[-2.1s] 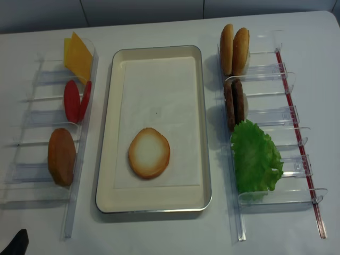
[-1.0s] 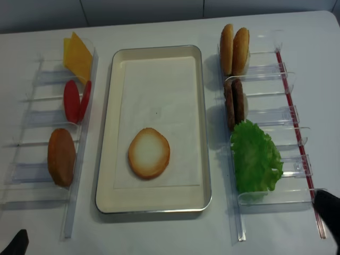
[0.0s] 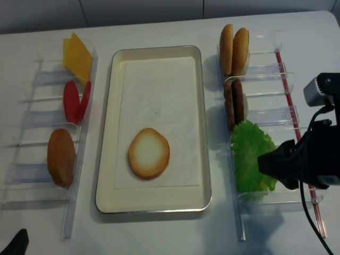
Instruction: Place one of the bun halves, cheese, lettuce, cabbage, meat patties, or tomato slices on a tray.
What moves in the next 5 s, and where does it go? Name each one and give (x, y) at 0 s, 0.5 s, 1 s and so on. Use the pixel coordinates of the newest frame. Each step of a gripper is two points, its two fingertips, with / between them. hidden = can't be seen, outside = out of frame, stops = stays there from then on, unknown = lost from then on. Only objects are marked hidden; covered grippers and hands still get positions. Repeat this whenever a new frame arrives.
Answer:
green lettuce leaf: (252, 157) (252, 157) (252, 157) (251, 155) (250, 149) (246, 134) (196, 128) (135, 132) (126, 138) (128, 146) (133, 155)
right gripper: (259, 162)/(261, 168) (254, 160)/(256, 166) (249, 158)/(251, 163) (248, 153)/(250, 158) (252, 142)/(253, 147) (247, 128)/(248, 133) (195, 120)/(197, 125) (131, 122)/(133, 127) (114, 120)/(117, 124) (117, 125)/(120, 128) (124, 131)/(127, 134)

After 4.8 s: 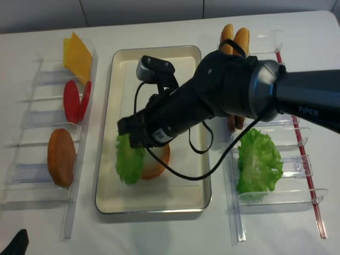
green lettuce leaf: (131, 154) (136, 155) (141, 152) (145, 153) stops
right gripper: (121, 130)/(123, 133) (128, 133)/(131, 135) (132, 133)/(134, 135) (132, 137)/(140, 147) (145, 116)/(151, 126) (187, 74)/(191, 84) (273, 46)/(275, 57) outside outside outside outside

